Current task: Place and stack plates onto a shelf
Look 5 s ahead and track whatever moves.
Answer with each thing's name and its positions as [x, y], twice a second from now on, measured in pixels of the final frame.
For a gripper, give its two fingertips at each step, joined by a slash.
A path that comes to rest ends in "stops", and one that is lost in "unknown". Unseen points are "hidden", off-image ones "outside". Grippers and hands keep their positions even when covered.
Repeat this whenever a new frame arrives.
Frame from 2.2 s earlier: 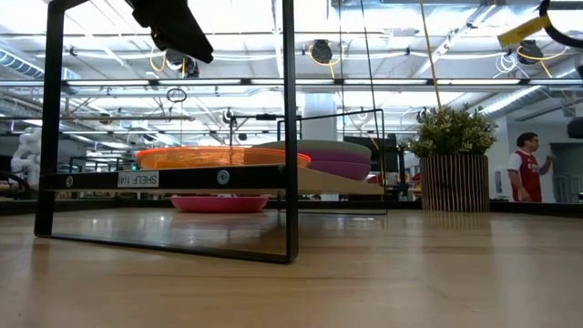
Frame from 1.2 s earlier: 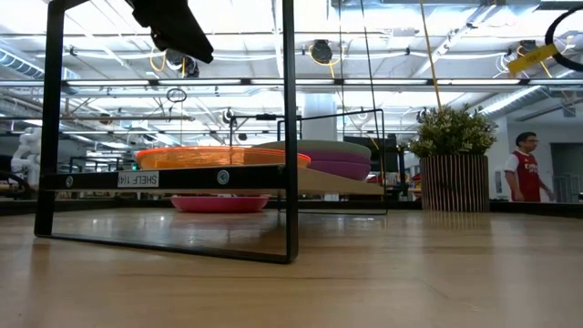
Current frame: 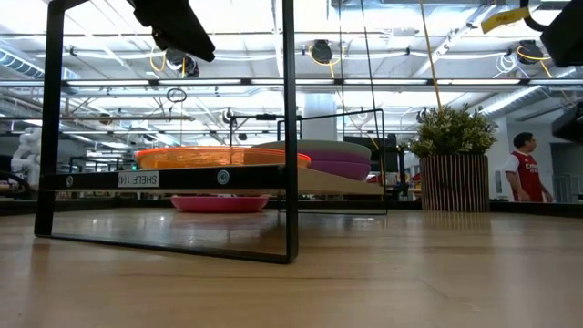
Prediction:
translucent green plate: hidden hidden hidden hidden hidden hidden [377, 80] [332, 71] [260, 80] [245, 115] [230, 144]
robot's left gripper: [214, 60]/[214, 52] [213, 60]/[213, 52] [213, 60]/[213, 52] [213, 60]/[213, 52] [213, 60]/[213, 52] [206, 68]/[205, 62] [201, 73]/[200, 70] [195, 79]/[195, 78] [188, 83]/[188, 82] [188, 83]/[187, 82] [191, 90]/[191, 92]
robot's right gripper: outside outside outside outside outside outside [442, 99]/[442, 99] [375, 86]/[375, 86] [317, 95]/[317, 95] [307, 113]/[307, 113] [305, 107]/[309, 117]

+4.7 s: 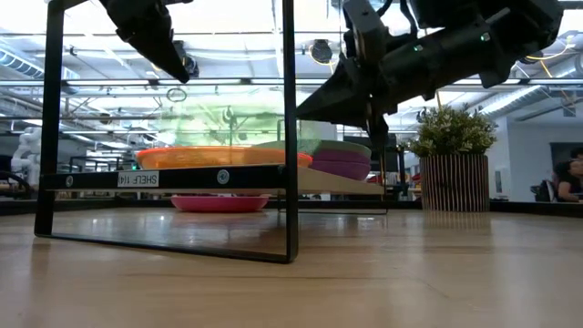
translucent green plate: [240, 128] [224, 155] stops
pink plate: [220, 203] [220, 203] [220, 203] [220, 203] [217, 200] [214, 192] [217, 161] [230, 116] [251, 78] [279, 84] [297, 125]
robot's left gripper: [188, 83]/[188, 82] [193, 110]/[192, 115] [197, 145]/[194, 151] [191, 175]/[185, 182] [191, 199]/[184, 207] [188, 202]/[187, 203] [188, 164]/[187, 165] [192, 132]/[191, 133] [212, 91]/[211, 92] [233, 103]/[232, 103] [251, 136]/[249, 138]
robot's right gripper: [307, 112]/[308, 114] [309, 87]/[314, 100] [356, 37]/[356, 53] [373, 20]/[371, 37] [374, 22]/[372, 39] [375, 24]/[373, 40] [380, 35]/[377, 50] [386, 49]/[384, 62] [390, 41]/[389, 44] [394, 42]/[394, 43] [394, 42]/[394, 42]

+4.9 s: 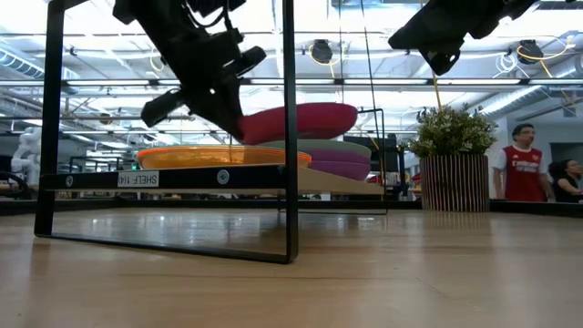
pink plate: [296, 123] [300, 131] [304, 139] stops
robot's left gripper: [246, 135]/[244, 137] [263, 129]/[260, 131] [263, 127]/[254, 135] [259, 82]/[252, 88] [213, 29]/[207, 25] [177, 58]/[175, 57] [158, 91]/[156, 90] [140, 77]/[138, 76] [137, 85]/[135, 85] [129, 65]/[127, 64] [129, 67]/[127, 66]
robot's right gripper: [394, 42]/[394, 42] [394, 42]/[394, 42] [401, 22]/[401, 22] [399, 7]/[399, 7] [403, 34]/[403, 34] [437, 73]/[437, 73] [462, 84]/[462, 84] [456, 91]/[456, 91] [456, 88]/[456, 88] [466, 87]/[466, 87] [477, 73]/[477, 73]

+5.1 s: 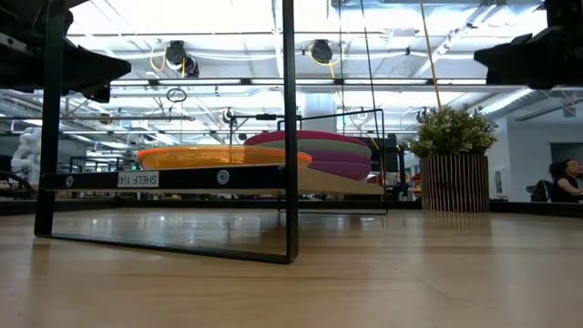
robot's left gripper: [129, 67]/[127, 66] [130, 65]/[128, 64] [130, 71]/[128, 70] [140, 84]/[139, 83] [146, 88]/[144, 88] stops
robot's right gripper: [478, 65]/[478, 65] [467, 79]/[467, 79] stops

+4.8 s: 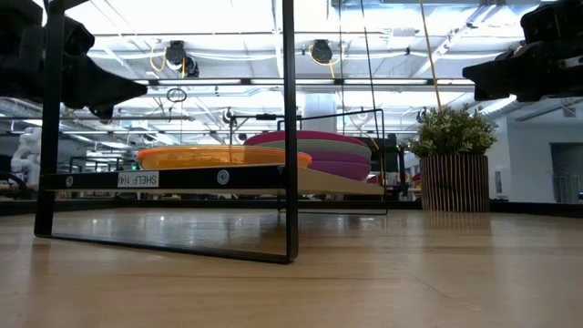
robot's left gripper: [147, 89]/[146, 88] [145, 87]/[145, 87] [144, 82]/[144, 82] [144, 82]/[144, 82] [144, 77]/[144, 77] stops

